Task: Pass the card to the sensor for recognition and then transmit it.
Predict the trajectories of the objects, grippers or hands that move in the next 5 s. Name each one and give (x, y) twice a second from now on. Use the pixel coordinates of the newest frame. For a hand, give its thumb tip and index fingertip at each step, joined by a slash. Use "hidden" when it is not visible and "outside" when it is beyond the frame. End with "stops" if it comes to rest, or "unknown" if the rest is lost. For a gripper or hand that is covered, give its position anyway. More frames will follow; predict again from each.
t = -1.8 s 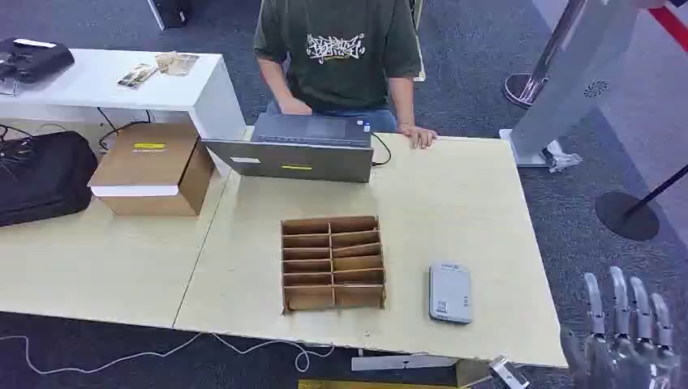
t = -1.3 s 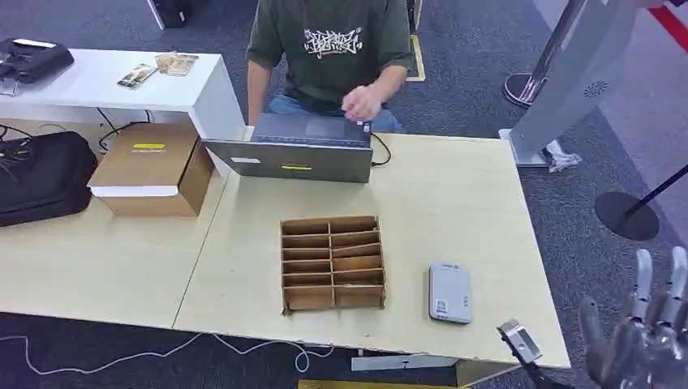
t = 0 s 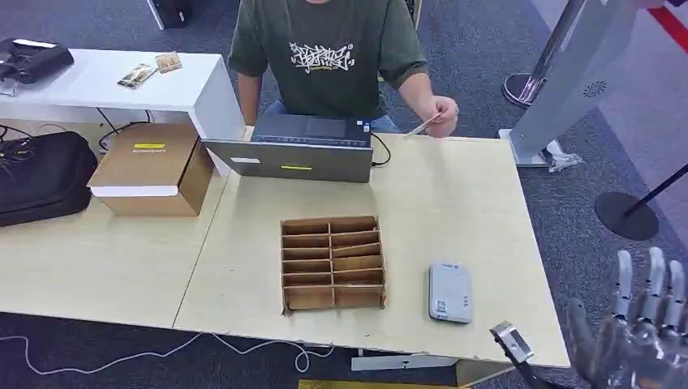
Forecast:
beige printed card: (424, 125) (469, 145) (426, 156) (416, 162) (416, 159) hidden (426, 158) (443, 179) (470, 208) (495, 245) (496, 271)
gray robot hand: (574, 301)/(625, 253) (477, 189)/(535, 133) (414, 171)/(417, 112) (410, 175)/(403, 114) (412, 169)/(407, 140) (413, 165)/(407, 144) (424, 165)/(426, 143) (453, 184)/(462, 164) (483, 211)/(495, 194) (509, 248)/(520, 233) (510, 275)/(523, 262)
human hand on the right: (434, 115)/(432, 122) (458, 139)/(470, 138) (419, 145)/(430, 148) (410, 149)/(420, 153) (408, 148)/(420, 152) (396, 147)/(403, 155) (393, 149)/(400, 157) stops

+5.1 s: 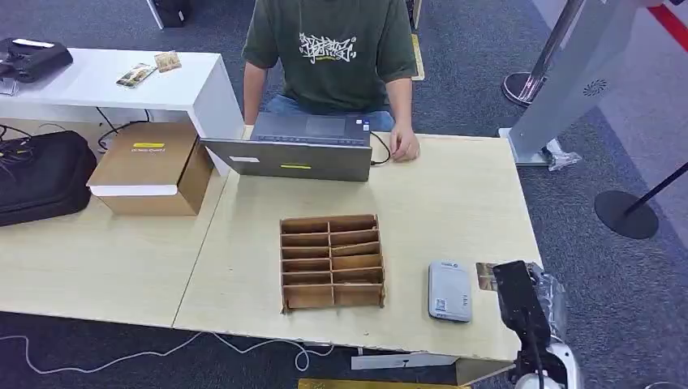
beige printed card: (496, 276) (474, 283) (469, 289) (465, 295) (460, 301) (457, 302) (454, 303) (451, 304) (514, 281) (577, 258) (577, 232)
gray robot hand: (510, 279)/(522, 267) (487, 288)/(501, 274) (482, 293)/(495, 277) (477, 297)/(489, 280) (472, 302)/(484, 284) (469, 303)/(481, 284) (466, 303)/(478, 284) (463, 304)/(475, 285) (520, 282)/(537, 266) (577, 259)/(599, 248) (575, 234)/(596, 224)
human hand on the right: (392, 149)/(397, 158) (392, 149)/(397, 158) (393, 150)/(397, 158) (393, 150)/(397, 159) (393, 150)/(397, 159) (393, 150)/(396, 159) (393, 150)/(396, 159) (392, 150)/(396, 159) (394, 149)/(395, 157) (395, 148)/(395, 155) (410, 131)/(405, 140)

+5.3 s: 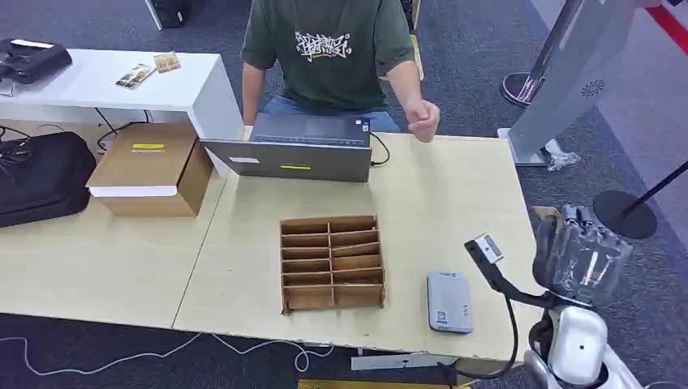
beige printed card: (552, 215) (468, 165) hidden (415, 103) (380, 87) (321, 60) (215, 52) (189, 68) stops
gray robot hand: (549, 218)/(568, 207) (463, 169)/(472, 158) (433, 122)/(439, 109) (418, 109)/(418, 93) (412, 114)/(411, 83) (406, 124)/(405, 67) (406, 125)/(405, 66) (420, 132)/(434, 70) (462, 177)/(493, 119) (483, 215)/(515, 158) (487, 234)/(519, 175)
human hand on the right: (424, 115)/(415, 126) (441, 133)/(439, 144) (427, 114)/(429, 124) (415, 100)/(419, 109) (379, 86)/(379, 90) (324, 63)/(318, 59) (222, 55)/(219, 62) (216, 58)/(204, 57) (297, 92)/(295, 100) (333, 110)/(334, 120) (362, 126)/(362, 133)

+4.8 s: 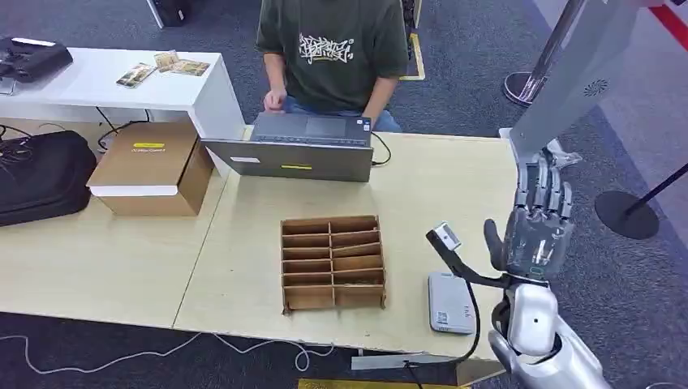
gray robot hand: (489, 221)/(522, 163) (485, 253)/(513, 192) (436, 303)/(444, 237) (396, 327)/(395, 261) (379, 321)/(384, 254) (365, 300)/(377, 232) (362, 304)/(371, 239) (359, 307)/(365, 244) (358, 301)/(365, 240) (359, 305)/(361, 245) (361, 306)/(358, 248)
human hand on the left: (283, 100)/(277, 109) outside outside outside (315, 1)/(307, 0) outside outside (291, 109)/(287, 116) outside outside outside

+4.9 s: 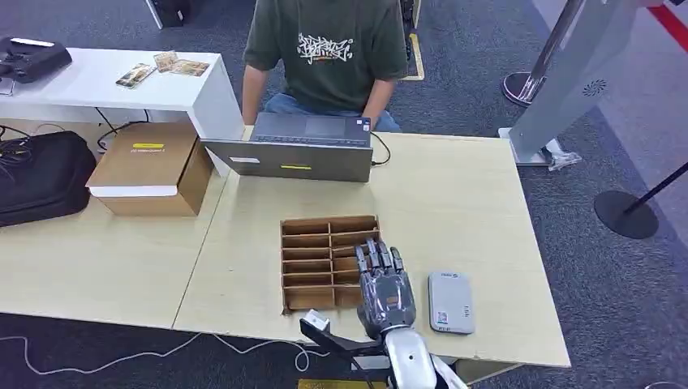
yellow printed card: (358, 286) (358, 286) (358, 286) (360, 286) (362, 287) (364, 287) (364, 287) (388, 260) (440, 250) (484, 253) (527, 269)
gray robot hand: (360, 306)/(358, 248) (362, 306)/(357, 248) (365, 304)/(361, 249) (366, 300)/(362, 258) (366, 296)/(363, 267) (367, 292)/(363, 276) (365, 292)/(362, 276) (388, 265)/(391, 249) (446, 256)/(454, 243) (493, 260)/(507, 250) (535, 279)/(554, 272)
human hand on the right: outside outside (394, 111)/(398, 119) outside outside outside outside outside outside (470, 87)/(477, 87) (469, 80)/(477, 79)

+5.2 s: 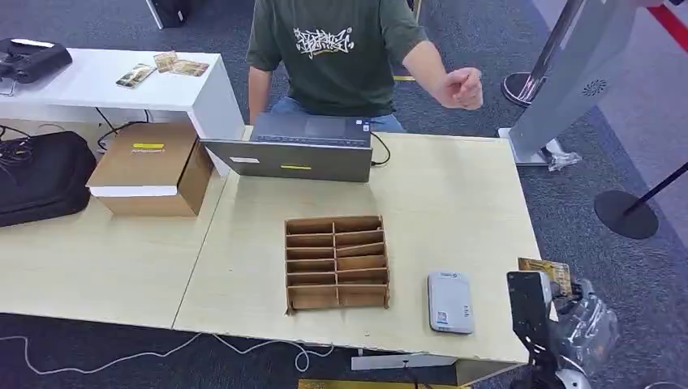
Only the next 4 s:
yellow printed card: (545, 276) (556, 255) (567, 233) (530, 190) (475, 136) (442, 99) (425, 72) (403, 67) (400, 67)
gray robot hand: (553, 288)/(573, 283) (563, 266)/(586, 262) (573, 245)/(599, 241) (536, 201)/(559, 194) (482, 145)/(501, 134) (448, 106)/(468, 92) (432, 81)/(447, 63) (407, 77)/(421, 57) (403, 77)/(415, 56)
human hand on the right: (469, 75)/(477, 73) (458, 103)/(460, 105) (446, 130)/(443, 137) (436, 147)/(432, 155) (434, 131)/(425, 144) (429, 103)/(435, 115) (415, 81)/(421, 89) (393, 74)/(401, 81) (391, 74)/(400, 78)

